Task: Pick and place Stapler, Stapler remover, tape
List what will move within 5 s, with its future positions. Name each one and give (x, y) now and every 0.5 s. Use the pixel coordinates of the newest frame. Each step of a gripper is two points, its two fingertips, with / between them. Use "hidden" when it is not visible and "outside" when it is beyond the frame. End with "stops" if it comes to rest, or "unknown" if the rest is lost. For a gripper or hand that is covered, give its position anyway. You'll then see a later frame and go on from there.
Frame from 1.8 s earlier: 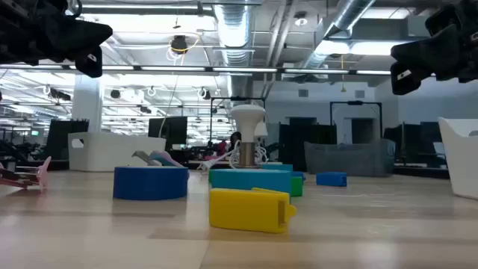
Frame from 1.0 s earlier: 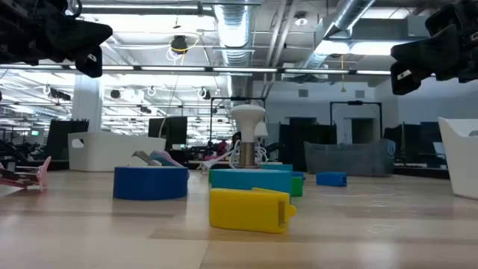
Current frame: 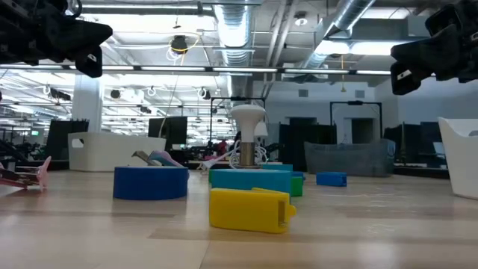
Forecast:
robot's left gripper: (112, 32)/(112, 32) (112, 30)/(112, 29) (112, 24)/(111, 23) (112, 22)/(111, 21) (111, 19)/(111, 18) (111, 3)/(110, 2) outside outside outside stops
robot's right gripper: (391, 53)/(391, 53) (391, 53)/(391, 53) (391, 53)/(391, 53) (391, 53)/(391, 53) (391, 53)/(391, 53) (392, 28)/(392, 28) (384, 9)/(384, 9) (351, 28)/(351, 28) (313, 42)/(313, 42) (283, 66)/(284, 67) (263, 94)/(270, 101)

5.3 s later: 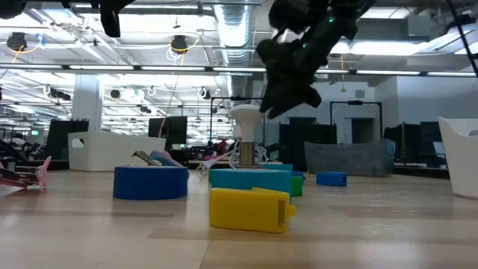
robot's right gripper: (262, 115)/(269, 120) (266, 147)/(272, 150) (268, 166)/(274, 168) (270, 168)/(273, 168) (271, 168)/(271, 169) (268, 172)/(273, 173) (269, 177)/(272, 177) (269, 178)/(272, 178) (264, 163)/(264, 163) (255, 113)/(255, 113) (290, 145)/(290, 145)

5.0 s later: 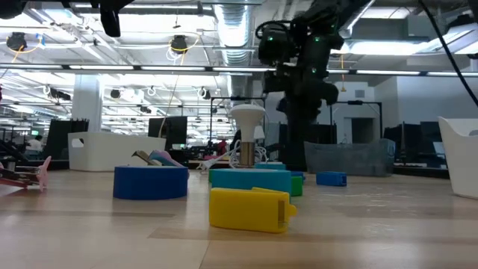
teal tape roll: (270, 170) (269, 170) (266, 170) (262, 170) (262, 170) (262, 161) (263, 147) (280, 81) (334, 47) (396, 26) (433, 13)
robot's right gripper: (290, 145)/(290, 145) (277, 145)/(269, 144) (269, 170)/(264, 167) (273, 168)/(268, 164) (266, 167)/(262, 163) (270, 186)/(266, 182) (260, 151)/(260, 150) (274, 82)/(274, 83) (328, 44)/(329, 46) (381, 20)/(382, 22) (456, 8)/(458, 10)

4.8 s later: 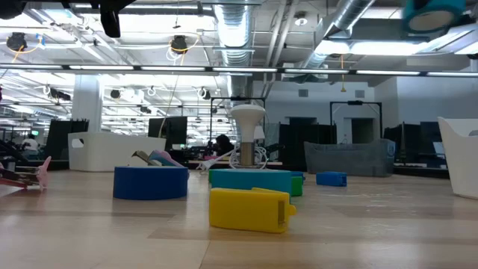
robot's right gripper: (423, 11)/(424, 14) outside outside outside outside outside (372, 25)/(383, 38) (328, 73)/(346, 81) (310, 113)/(326, 118) (313, 133)/(328, 138) (311, 148)/(326, 152)

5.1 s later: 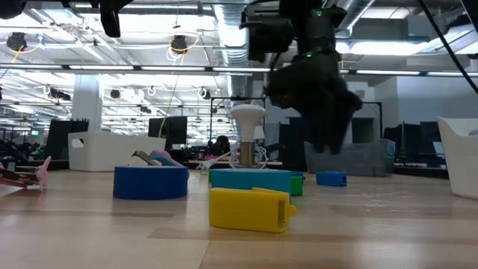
small blue stapler: (331, 179) (329, 179) (327, 179) (326, 179) (323, 179) (309, 146) (306, 114) (302, 83) (318, 75) (329, 78) (338, 90)
robot's right gripper: (317, 155)/(331, 157) (326, 174)/(338, 173) (312, 178)/(325, 178) (318, 189)/(327, 187) (322, 184)/(324, 183) (308, 151)/(309, 151) (290, 113)/(291, 112) (298, 82)/(300, 82) (319, 75)/(320, 75) (329, 83)/(330, 82) (340, 93)/(342, 92)

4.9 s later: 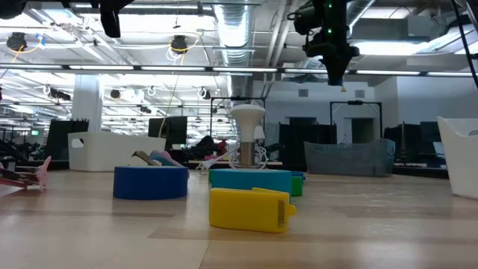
small blue stapler: (335, 81) (350, 126) (344, 152) hidden hidden hidden hidden hidden hidden hidden hidden
robot's left gripper: outside outside outside outside outside outside outside outside outside (156, 5)/(156, 5) (178, 34)/(178, 34)
robot's right gripper: (335, 87)/(337, 87) (349, 133)/(351, 133) (343, 155)/(345, 155) (344, 161)/(347, 161) (341, 161)/(345, 160) (343, 161)/(349, 160) (331, 129)/(334, 130) (298, 69)/(299, 71) (292, 20)/(294, 25) (300, 3)/(302, 6) outside

